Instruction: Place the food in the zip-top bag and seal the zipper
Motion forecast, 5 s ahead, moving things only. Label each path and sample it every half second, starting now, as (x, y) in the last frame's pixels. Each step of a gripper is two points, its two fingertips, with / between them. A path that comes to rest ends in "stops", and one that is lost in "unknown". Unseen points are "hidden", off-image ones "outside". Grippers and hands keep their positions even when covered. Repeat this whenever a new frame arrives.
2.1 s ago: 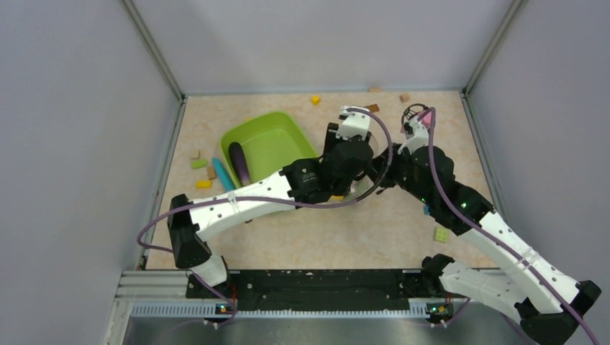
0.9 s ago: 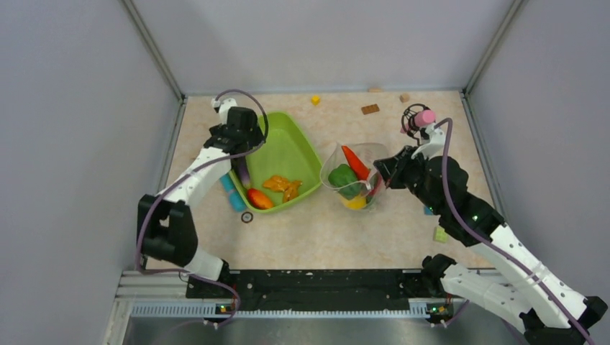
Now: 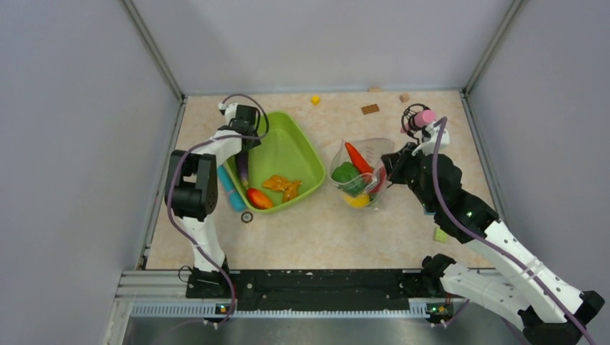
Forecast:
purple eggplant: (242, 166) (251, 159) (263, 143) (306, 122) (322, 146) (327, 167) (331, 183) (350, 183) (371, 176) (370, 172) (370, 171)
red-orange mango: (259, 198) (272, 195) (274, 196) (274, 196) (274, 196) (274, 196) (274, 196) (274, 196) (274, 196) (274, 196) (280, 194)
clear zip-top bag: (360, 174) (360, 175) (354, 177) (340, 184) (326, 195) (325, 196) (326, 191) (338, 182) (359, 173) stops
orange-red carrot: (358, 159) (359, 159) (352, 165) (334, 175) (319, 186) (319, 188) (317, 180) (331, 166) (355, 153) stops
green bell pepper: (347, 176) (347, 176) (342, 181) (330, 191) (313, 203) (310, 205) (310, 201) (322, 187) (343, 171) stops
yellow lemon: (357, 198) (357, 199) (356, 202) (350, 208) (330, 224) (325, 225) (326, 220) (334, 210) (350, 196) stops
red chili pepper: (378, 182) (379, 183) (374, 187) (364, 195) (345, 208) (342, 210) (344, 204) (357, 197) (380, 190) stops
small dark green vegetable: (373, 194) (373, 195) (369, 198) (362, 204) (349, 221) (345, 224) (346, 219) (354, 212) (372, 202) stops
left gripper: (235, 154)/(250, 152) (242, 149)/(257, 147) (254, 127)/(269, 128) (304, 96)/(314, 115) (323, 122)/(328, 147) (328, 138)/(332, 164) (320, 135)/(330, 166) (298, 121)/(315, 147) (266, 130)/(287, 143) (259, 192)/(285, 179) (266, 193)/(286, 182)
right gripper: (381, 156)/(383, 161) (382, 156)/(384, 161) (375, 160)/(376, 165) (353, 165)/(354, 169) (335, 171)/(336, 175) (331, 170)/(332, 174) (333, 164)/(334, 168) (350, 158)/(351, 163) (375, 154)/(377, 159) stops

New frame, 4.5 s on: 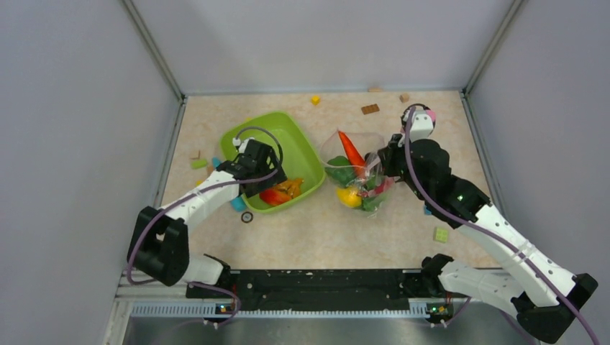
purple eggplant: (370, 172) (370, 171) (370, 171) (369, 171) (367, 174) (366, 178) (364, 182) (360, 186) (357, 186) (360, 186) (363, 186)
red-orange mango: (274, 196) (281, 194) (285, 188) (281, 163) (287, 139) (315, 137) (335, 142) (338, 154) (341, 165) (344, 167) (347, 169)
clear zip-top bag: (357, 172) (357, 172) (357, 172) (357, 173) (354, 176) (353, 177) (352, 180) (346, 185) (346, 185) (349, 185) (352, 185)
orange-red carrot: (352, 152) (352, 151) (352, 151) (351, 152) (346, 157) (343, 160) (346, 166) (344, 174) (343, 175) (346, 174) (348, 174)
green bell pepper: (340, 171) (340, 170) (340, 170) (339, 171) (336, 175) (334, 178) (333, 180) (329, 185) (330, 187) (333, 188) (336, 188)
yellow lemon: (349, 197) (348, 196) (348, 195) (348, 197) (347, 201) (346, 202) (343, 203) (333, 207) (336, 207) (340, 207) (344, 208)
red chili pepper: (380, 187) (380, 186) (380, 186) (380, 187) (378, 190) (376, 190) (369, 196) (358, 203) (361, 198) (365, 197) (369, 197)
small dark green vegetable: (371, 202) (370, 202) (370, 201) (370, 202) (369, 204) (369, 205) (364, 210) (354, 217) (356, 212) (360, 212) (364, 212)
left gripper: (259, 193)/(285, 180) (267, 193)/(286, 182) (271, 188)/(285, 179) (268, 164)/(278, 152) (277, 137)/(290, 125) (305, 116)/(321, 129) (329, 119)/(343, 137) (336, 131)/(347, 152) (346, 140)/(351, 168) (340, 144)/(346, 169) (332, 148)/(340, 168)
right gripper: (378, 152)/(380, 156) (379, 150)/(381, 155) (379, 150)/(381, 154) (377, 151)/(379, 156) (370, 154)/(372, 159) (361, 155)/(363, 160) (358, 157)/(359, 161) (360, 155)/(361, 159) (359, 154)/(360, 158) (363, 155)/(364, 159) (368, 155)/(369, 159)

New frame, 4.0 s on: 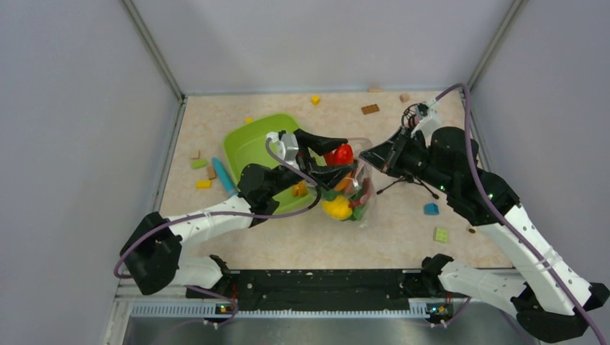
purple eggplant: (356, 186) (360, 186) (364, 186) (367, 186) (371, 186) (374, 186) (378, 186) (382, 187) (385, 187) stops
red-orange mango: (341, 166) (344, 167) (347, 169) (350, 170) (352, 172) (355, 173) (358, 174) (361, 176) (363, 177) stops
knobbly orange food piece: (292, 181) (291, 180) (289, 178) (288, 177) (287, 175) (286, 174) (285, 172) (284, 171) (283, 170) stops
clear zip-top bag: (346, 185) (349, 185) (352, 185) (356, 185) (359, 185) (362, 185) (365, 185) (368, 185) (371, 185) stops
orange-red carrot: (343, 175) (346, 174) (348, 174) (351, 173) (353, 172) (356, 171) (359, 170) (361, 169) (364, 168) stops
green bell pepper: (330, 187) (333, 188) (336, 188) (340, 189) (343, 190) (346, 191) (350, 192) (353, 193) (356, 193) stops
yellow lemon: (336, 207) (341, 207) (345, 208) (349, 209) (353, 209) (357, 210) (361, 211) (365, 211) (369, 212) (374, 212) (375, 212)
red chili pepper: (361, 197) (365, 197) (369, 197) (373, 198) (376, 198) (380, 198) (384, 198) (388, 198) (392, 198) (395, 198) (397, 198)
small dark green vegetable: (356, 212) (360, 212) (364, 212) (368, 213) (372, 213) (376, 213) (379, 213) (383, 214) (387, 214) (391, 214) (392, 214)
left gripper: (347, 141)/(352, 169) (339, 144)/(346, 168) (332, 148)/(339, 168) (324, 151)/(333, 168) (316, 155)/(327, 168) (309, 158)/(321, 168) (301, 161)/(315, 167) (294, 165)/(309, 167) (286, 168)/(302, 167) (278, 172)/(296, 167) (275, 171)/(289, 167)
right gripper: (359, 154)/(360, 158) (364, 155)/(365, 159) (368, 155)/(369, 159) (372, 156)/(373, 160) (376, 156)/(378, 161) (380, 157)/(382, 161) (385, 157)/(386, 162) (389, 158)/(390, 163) (393, 158)/(395, 163) (397, 159)/(399, 164) (398, 159)/(400, 163)

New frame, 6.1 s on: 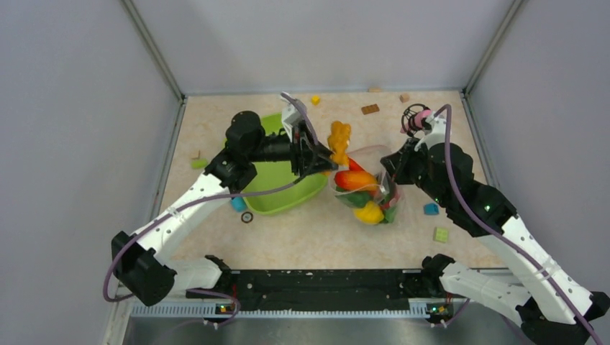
purple eggplant: (385, 191) (375, 197) hidden hidden hidden hidden hidden hidden hidden hidden hidden
red-orange mango: (356, 181) (345, 190) (342, 198) (341, 197) (339, 193) (340, 206) (344, 216) (338, 215) (336, 209) (338, 211) (339, 218)
knobbly orange food piece: (339, 144) (354, 187) (356, 190) (356, 189) (353, 190) (353, 197) (354, 201) (350, 202) (351, 203) (355, 215) (355, 226)
clear zip-top bag: (366, 187) (357, 194) (359, 199) (363, 200) (359, 201) (350, 206) (357, 208) (354, 210) (347, 206) (339, 210) (338, 215)
orange-red carrot: (357, 171) (344, 186) (342, 193) (340, 194) (338, 195) (338, 200) (341, 202) (337, 199) (343, 195) (350, 201) (353, 209)
green bell pepper: (353, 195) (347, 210) (348, 213) (350, 209) (344, 207) (338, 217) (351, 223) (348, 224) (337, 216) (326, 207) (328, 206)
yellow lemon: (368, 213) (365, 220) (368, 225) (369, 223) (360, 224) (355, 230) (372, 229) (368, 231) (342, 225) (317, 220) (316, 217)
red chili pepper: (391, 200) (378, 204) (384, 207) (390, 207) (383, 210) (373, 216) (382, 213) (380, 217) hidden hidden hidden
small dark green vegetable: (388, 214) (381, 216) (387, 221) (392, 221) (383, 226) (372, 231) (386, 222) (382, 225) (355, 228) hidden hidden
left gripper: (334, 154)/(336, 166) (341, 193)/(340, 206) (351, 193)/(352, 201) (359, 191)/(361, 197) (358, 187)/(359, 194) (342, 186)/(341, 192) (327, 191)/(326, 195) (319, 196)/(317, 200) (330, 183)/(328, 187) (343, 173)/(340, 178) (346, 176)/(343, 180)
right gripper: (380, 159)/(382, 164) (369, 166)/(371, 170) (366, 173)/(367, 177) (365, 176)/(367, 180) (368, 176)/(370, 180) (368, 180)/(370, 184) (365, 185)/(367, 189) (362, 188)/(364, 192) (358, 199)/(358, 205) (362, 193)/(356, 208) (356, 182)/(356, 198)

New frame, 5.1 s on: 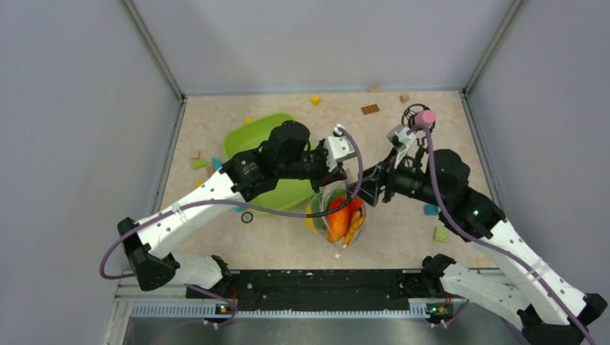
purple eggplant: hidden hidden hidden hidden hidden hidden (356, 201) (333, 213) (337, 211) (344, 213) (346, 213)
red-orange mango: (338, 218) (340, 214) (351, 197) (352, 183) (352, 171) (352, 160) (356, 158) (354, 180) (351, 178) (355, 172) (356, 171)
knobbly orange food piece: (354, 226) (357, 220) (367, 202) (368, 190) (368, 179) (367, 170) (355, 181) (330, 198) (331, 194) (336, 188) (337, 187)
clear zip-top bag: (337, 215) (340, 210) (348, 190) (349, 178) (350, 168) (351, 160) (354, 177) (343, 188) (342, 191) (347, 190) (349, 190)
orange-red carrot: (353, 209) (355, 203) (364, 184) (365, 172) (364, 163) (364, 155) (373, 167) (359, 196) (358, 196) (363, 194) (366, 194)
green bell pepper: (329, 205) (330, 203) (335, 197) (335, 186) (335, 173) (335, 163) (330, 195) (310, 201) hidden hidden hidden
yellow lemon: (316, 216) (319, 215) (328, 210) (330, 199) (330, 186) (329, 175) (334, 189) hidden hidden (331, 176) (331, 177)
red chili pepper: hidden hidden hidden hidden hidden hidden (345, 207) (320, 214) (323, 210) (330, 211) (332, 211)
left gripper: (346, 175)/(343, 180) (345, 175)/(341, 181) (333, 176)/(325, 185) (340, 181)/(331, 189) (349, 184)/(342, 189) (356, 187)/(351, 189) (337, 175)/(334, 179) (342, 175)/(339, 180) (342, 170)/(341, 177) (309, 163)/(322, 179) (290, 151)/(312, 175)
right gripper: (349, 183)/(355, 194) (355, 178)/(357, 184) (356, 155)/(359, 160) (358, 144)/(361, 149) (361, 137)/(363, 142) (364, 131)/(365, 136) (385, 142)/(387, 151) (384, 160)/(389, 185) (353, 175)/(354, 200) (345, 175)/(346, 186) (339, 178)/(341, 182)

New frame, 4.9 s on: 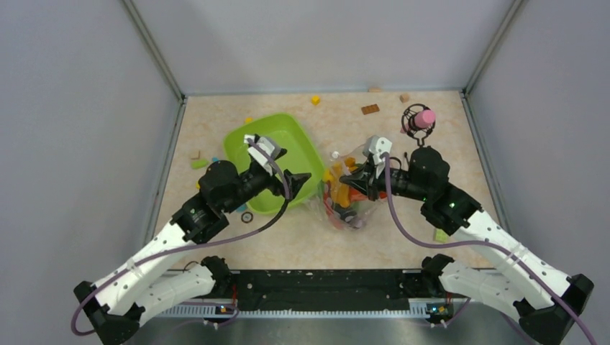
red-orange mango: (356, 171) (356, 171) (356, 170) (357, 170) (357, 170) (358, 170) (372, 182) (380, 188) (380, 187) (378, 185) (372, 181)
knobbly orange food piece: (337, 187) (337, 189) (337, 189) (339, 187) (339, 187) (340, 188) (340, 194) (339, 199) (339, 200) (339, 197) (336, 192)
left gripper: (287, 151)/(311, 174) (313, 154)/(323, 178) (325, 152)/(330, 174) (332, 155)/(333, 168) (334, 156)/(335, 166) (337, 161)/(337, 166) (337, 169)/(337, 173) (335, 174)/(335, 178) (332, 174)/(332, 178) (332, 174)/(332, 178) (325, 170)/(324, 174)
right gripper: (339, 177)/(341, 181) (339, 181)/(341, 185) (340, 180)/(342, 184) (341, 178)/(343, 182) (341, 178)/(343, 182) (342, 177)/(344, 180) (345, 161)/(341, 176) (336, 158)/(333, 176) (330, 165)/(329, 175) (331, 168)/(332, 172) (337, 166)/(338, 170)

